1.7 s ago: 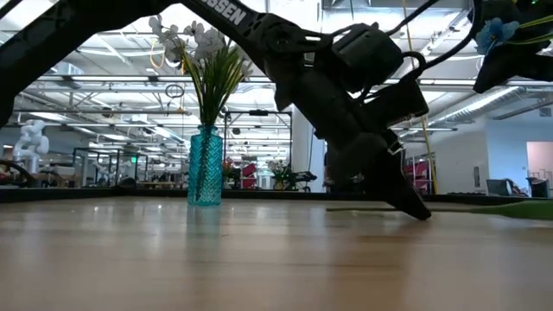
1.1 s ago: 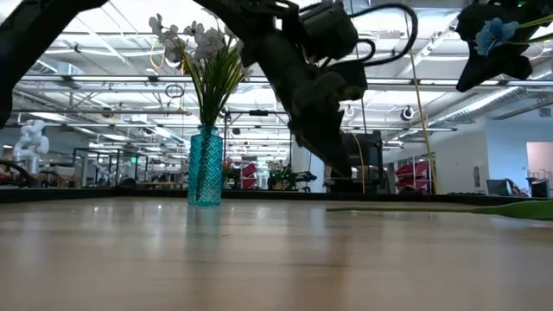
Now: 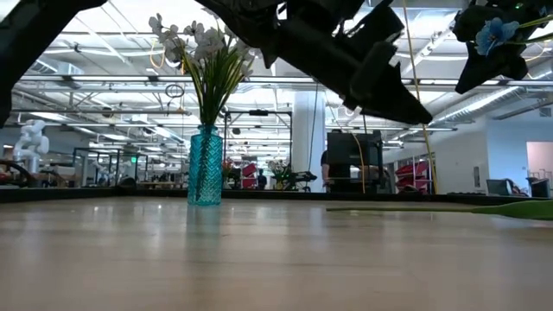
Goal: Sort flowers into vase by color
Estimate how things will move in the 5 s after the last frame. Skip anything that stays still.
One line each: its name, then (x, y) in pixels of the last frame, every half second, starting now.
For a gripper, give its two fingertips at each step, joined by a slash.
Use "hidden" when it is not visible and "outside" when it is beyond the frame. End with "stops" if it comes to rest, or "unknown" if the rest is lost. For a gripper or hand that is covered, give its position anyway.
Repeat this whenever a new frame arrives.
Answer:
peach tulip with green stem: (493, 210) (493, 210) (480, 209) (373, 204) (226, 196) (149, 206) (141, 204) (141, 204) (141, 204) (143, 206) (131, 210)
robot's left gripper: (418, 117)/(427, 116) (419, 187)/(424, 191) (404, 220)/(405, 221) (277, 189)/(277, 189) (133, 185)/(133, 185) (66, 212)/(66, 212) (60, 216)/(55, 214) (106, 179)/(101, 171) (160, 181)/(162, 175) (173, 201)/(174, 200) (153, 211)/(153, 210)
robot's right gripper: (457, 93)/(457, 94) (457, 94)/(458, 95) (459, 95)/(460, 95) (452, 93)/(453, 94) (379, 101)/(379, 102) (297, 116)/(297, 116) (280, 121)/(280, 121) (300, 135)/(300, 135) (302, 137)/(302, 137) (320, 147)/(320, 147) (321, 148)/(321, 148)

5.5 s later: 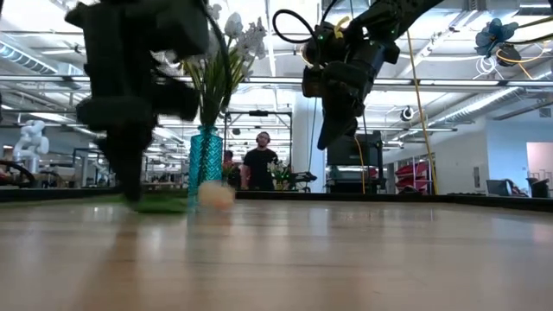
peach tulip with green stem: (119, 201) (143, 132) (159, 67) (149, 34) (149, 30) (149, 30) (149, 31) (149, 32) (150, 36) (154, 43) (155, 45)
robot's left gripper: (135, 198)/(135, 199) (182, 101)/(182, 101) (159, 58)/(159, 58) (142, 2)/(142, 2) (140, 2)/(140, 2) (140, 2)/(140, 2) (141, 4)/(141, 4) (142, 8)/(142, 8) (143, 11)/(143, 11) (152, 21)/(152, 21) (152, 20)/(152, 20)
robot's right gripper: (319, 147)/(319, 147) (340, 164)/(340, 164) (302, 116)/(302, 116) (258, 114)/(261, 120) (215, 109)/(224, 121) (208, 117)/(218, 127) (235, 154)/(243, 159) (240, 159)/(252, 168) (241, 158)/(260, 172) (252, 170)/(271, 182) (206, 100)/(221, 116)

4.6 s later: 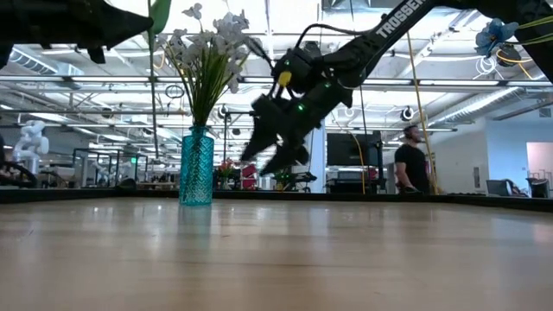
peach tulip with green stem: (155, 45) (155, 45) (155, 45) (154, 43) (153, 33) (159, 23) (164, 18) (175, 32) (188, 56) (202, 80) (206, 89)
robot's left gripper: (152, 21)/(152, 21) (152, 20)/(152, 20) (152, 20)/(152, 20) (152, 20)/(152, 20) (146, 1)/(146, 1) outside outside (175, 2)/(175, 2) (191, 30)/(191, 30) (201, 61)/(201, 61) (202, 65)/(203, 62)
robot's right gripper: (243, 161)/(261, 176) (205, 102)/(220, 115) (186, 101)/(202, 118) (191, 108)/(197, 114) (195, 113)/(196, 114) (193, 107)/(193, 108) (195, 97)/(196, 98) (195, 98)/(196, 99) (196, 100)/(196, 101) (196, 103)/(197, 104) (197, 109)/(199, 111)

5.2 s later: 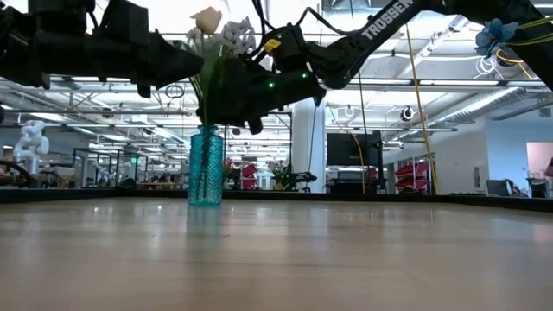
peach tulip with green stem: (206, 91) (225, 92) (225, 86) (224, 87) (223, 84) (222, 79) stops
blue glass vase: (206, 167) (228, 167) stops
bunch of white flowers: (211, 81) (230, 79) (230, 77) (229, 76) (226, 74) (221, 71) stops
robot's left gripper: (201, 66)/(204, 59) (200, 63)/(202, 53) (199, 64)/(201, 54) (199, 64)/(201, 54) (200, 64)/(201, 54) (201, 65)/(201, 56) (201, 69)/(201, 60) (201, 70)/(201, 61) (199, 63)/(199, 54) (181, 79)/(179, 74) (156, 76)/(155, 75)
robot's right gripper: (198, 112)/(202, 117) (218, 108)/(225, 118) (221, 114)/(229, 125) (221, 115)/(224, 120) (219, 111)/(220, 114) (216, 107)/(219, 112) (221, 104)/(226, 114) (236, 102)/(240, 110) (264, 101)/(268, 108) (310, 124)/(310, 126) (349, 110)/(349, 110)

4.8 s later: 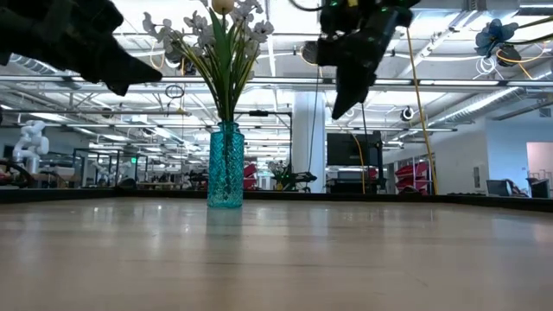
robot's left gripper: (161, 74)/(161, 74) (150, 87)/(150, 87) (135, 79)/(135, 79) (137, 73)/(136, 72) stops
robot's right gripper: (332, 119)/(332, 119) (383, 81)/(383, 81) (414, 53)/(414, 53) (413, 55)/(413, 55) (410, 87)/(410, 87) (420, 93)/(420, 93) (442, 93)/(442, 93) (435, 81)/(435, 81) stops

